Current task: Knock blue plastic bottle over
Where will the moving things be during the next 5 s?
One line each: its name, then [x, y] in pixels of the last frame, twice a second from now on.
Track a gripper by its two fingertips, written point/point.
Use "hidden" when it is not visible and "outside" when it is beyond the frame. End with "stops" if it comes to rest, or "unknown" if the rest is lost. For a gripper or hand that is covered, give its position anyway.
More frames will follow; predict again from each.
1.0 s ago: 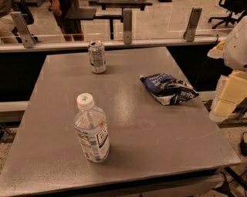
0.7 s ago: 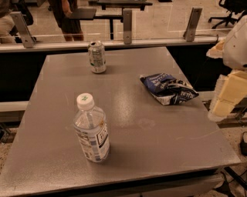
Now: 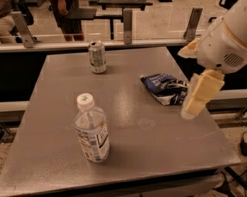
clear plastic bottle with white cap: [92, 129] [92, 129] [92, 129] [92, 129] [92, 129] [92, 129] [92, 127] [93, 119] [97, 103] [99, 101] [100, 102]
robot gripper with yellow fingers: [186, 117]/[179, 54] [158, 125]/[148, 59] [132, 139]/[117, 67] [117, 148]/[102, 76] [101, 158]/[87, 85] [95, 158]/[81, 91] [89, 147]/[81, 99] [86, 133]/[84, 98] [89, 116]/[85, 81] [94, 115]/[87, 83] [98, 117]/[87, 88]

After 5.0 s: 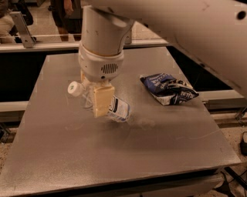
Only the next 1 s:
clear plastic bottle with white cap: [100, 102] [102, 105] [103, 109]
robot gripper with yellow fingers: [98, 117]/[87, 88] [100, 120]/[88, 93] [101, 127]/[87, 101]

